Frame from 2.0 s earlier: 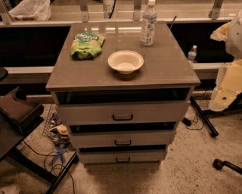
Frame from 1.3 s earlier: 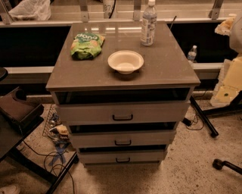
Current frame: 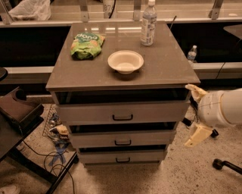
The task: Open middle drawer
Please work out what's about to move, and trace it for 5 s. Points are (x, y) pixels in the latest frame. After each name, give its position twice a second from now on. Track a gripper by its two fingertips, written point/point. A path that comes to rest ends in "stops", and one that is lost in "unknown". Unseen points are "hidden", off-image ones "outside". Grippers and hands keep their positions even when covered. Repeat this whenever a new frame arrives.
robot gripper: (186, 86)/(186, 145) (188, 86)/(186, 144) (189, 92)/(187, 149) (191, 110)/(188, 163) (180, 127)/(180, 176) (176, 127)/(176, 174) (163, 127)/(163, 169) (152, 125)/(150, 165) (146, 123)/(144, 161) (144, 124)/(141, 157) (141, 127)/(138, 149)

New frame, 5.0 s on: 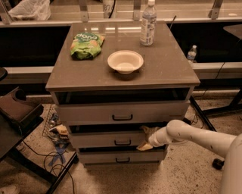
robot gripper: (141, 127)/(138, 149) (141, 129)/(139, 140) (141, 129)/(139, 139) (140, 129)/(139, 139) (140, 129)/(139, 139) (140, 129)/(139, 139) (140, 129)/(139, 139) (140, 129)/(139, 139) (140, 128)/(138, 149) (145, 124)/(140, 158) (145, 124)/(141, 158)

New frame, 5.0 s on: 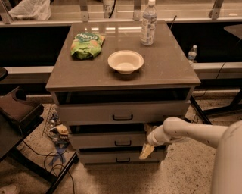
grey drawer with black handle: (123, 137) (123, 137) (123, 137) (123, 137) (123, 139) (123, 141) (123, 141) (123, 144) (123, 145) (123, 146) (123, 147)
robot gripper: (145, 124)/(141, 158) (146, 124)/(144, 159) (146, 124)/(144, 159) (143, 130)/(142, 154) (143, 132)/(142, 145) (143, 135)/(143, 145) (143, 136)/(143, 145) (145, 140)/(145, 149) (147, 142)/(147, 152) (148, 145)/(149, 154) (149, 146)/(149, 155)

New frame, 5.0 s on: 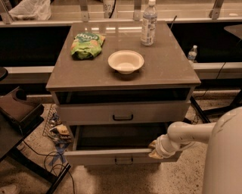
robot gripper: (149, 146)/(149, 155) (149, 146)/(149, 155) (150, 145)/(150, 158) (152, 143)/(151, 163) (154, 142)/(152, 168) (154, 141)/(154, 171) (155, 139)/(155, 175) (156, 146)/(155, 172) (157, 149)/(156, 169) (157, 151)/(157, 166) (158, 154)/(158, 166)

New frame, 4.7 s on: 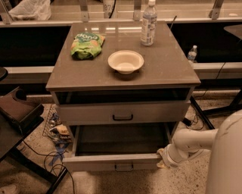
robot gripper: (158, 152)/(158, 166) (158, 154)/(158, 166) (158, 156)/(158, 167) (158, 158)/(158, 167) (158, 158)/(158, 167) (158, 158)/(158, 167) (159, 152)/(160, 177) (160, 146)/(162, 184) (160, 146)/(161, 177) (159, 143)/(160, 161) (158, 140)/(159, 146)

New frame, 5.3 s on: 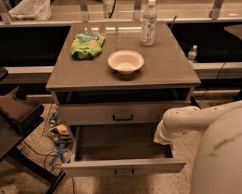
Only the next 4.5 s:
grey drawer with black handle: (123, 152) (123, 152) (123, 152) (123, 152) (123, 152) (123, 153) (124, 156) (124, 160) (124, 163) (124, 166)
robot gripper: (155, 138)/(155, 142) (161, 142)/(162, 147) (160, 146)/(160, 150) (155, 149)/(156, 153) (154, 151)/(155, 155) (155, 154)/(156, 158) (156, 159)/(156, 163) (155, 166)/(156, 170) (153, 173)/(154, 177) (151, 179)/(152, 183)

